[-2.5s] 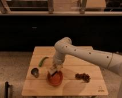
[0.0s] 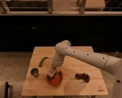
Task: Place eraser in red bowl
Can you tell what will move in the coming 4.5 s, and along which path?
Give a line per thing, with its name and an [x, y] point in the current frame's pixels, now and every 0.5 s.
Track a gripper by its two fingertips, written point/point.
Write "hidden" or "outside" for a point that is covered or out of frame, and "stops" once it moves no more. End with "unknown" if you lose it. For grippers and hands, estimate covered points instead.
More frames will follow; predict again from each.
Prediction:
whiteboard eraser: [52, 73] [52, 74] [51, 75] [51, 77] [53, 78] [52, 78] [55, 78] stops
robot's right gripper: [55, 71]/[52, 69] [53, 70]/[52, 69] [52, 72]/[51, 71] [52, 74]/[51, 73] [55, 76]/[51, 74] [59, 77]/[46, 74] [59, 76]/[46, 73] [59, 76]/[46, 72] [60, 74]/[47, 69] [61, 72]/[49, 66]

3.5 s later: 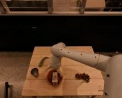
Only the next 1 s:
robot's right gripper: [59, 76]/[46, 72] [60, 74]/[47, 69] [61, 72]/[49, 66]

